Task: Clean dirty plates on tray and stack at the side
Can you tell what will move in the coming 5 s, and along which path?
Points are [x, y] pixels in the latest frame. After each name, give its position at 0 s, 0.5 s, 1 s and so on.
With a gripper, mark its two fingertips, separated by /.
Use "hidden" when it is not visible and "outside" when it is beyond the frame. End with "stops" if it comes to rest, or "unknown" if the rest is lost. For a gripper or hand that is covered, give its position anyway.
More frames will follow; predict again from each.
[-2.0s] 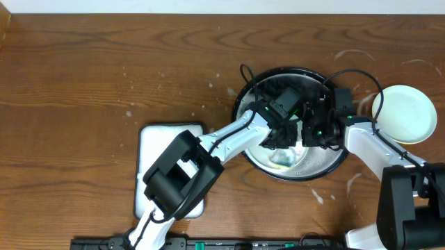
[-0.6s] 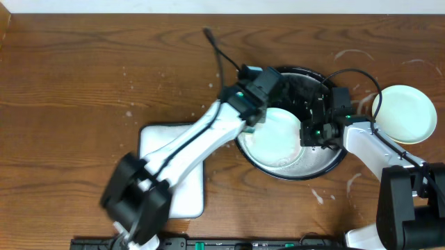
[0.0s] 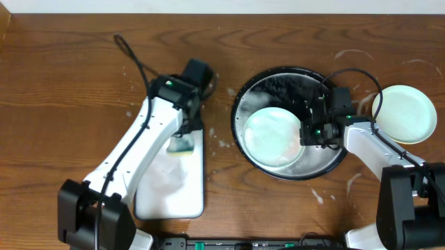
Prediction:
pale green plate: [273, 138] [284, 126] [300, 117] [302, 117] [303, 115] [304, 113] [305, 113] [306, 113] [306, 113] [303, 110] [297, 107]
green and yellow sponge: [180, 142] [174, 160] [174, 158] stops
robot's left gripper: [179, 128]/[181, 128] [161, 144]/[181, 140] [158, 145]/[184, 140] stops
robot's right gripper: [304, 135]/[304, 135] [318, 120]/[318, 120] [333, 110]/[333, 110] [324, 107]/[324, 107] [325, 101]/[325, 101] [324, 102]/[324, 102] [324, 102]/[324, 102] [324, 102]/[324, 102] [324, 102]/[324, 102] [323, 99]/[323, 99] [319, 99]/[319, 99]

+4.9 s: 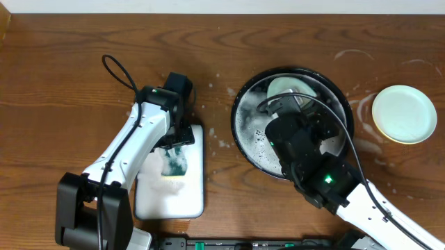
pale green plate: [295, 107] [308, 105] [305, 106] [310, 103] [314, 109] [326, 105] [348, 99] [396, 113] [406, 114] stops
robot's right gripper: [317, 100]/[317, 100] [329, 98]/[329, 98] [326, 98]/[326, 98] [327, 98]/[327, 98] [347, 100]/[347, 100] [338, 97]/[338, 97] [399, 105]/[399, 105] [436, 134]/[440, 140] [382, 80]/[395, 88] [304, 125]/[334, 111] [322, 134]/[361, 129]

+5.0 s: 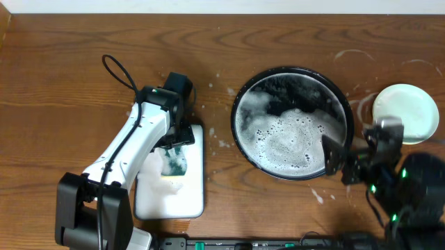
robot's left gripper: [158, 145]/[185, 140] [158, 145]/[185, 140] [158, 145]/[185, 140] [158, 145]/[185, 140] [157, 141]/[184, 135] [119, 120]/[150, 108] [110, 151]/[136, 141] [115, 148]/[140, 139] stops
robot's right gripper: [324, 136]/[363, 131] [327, 143]/[367, 139] [314, 144]/[350, 139] stops

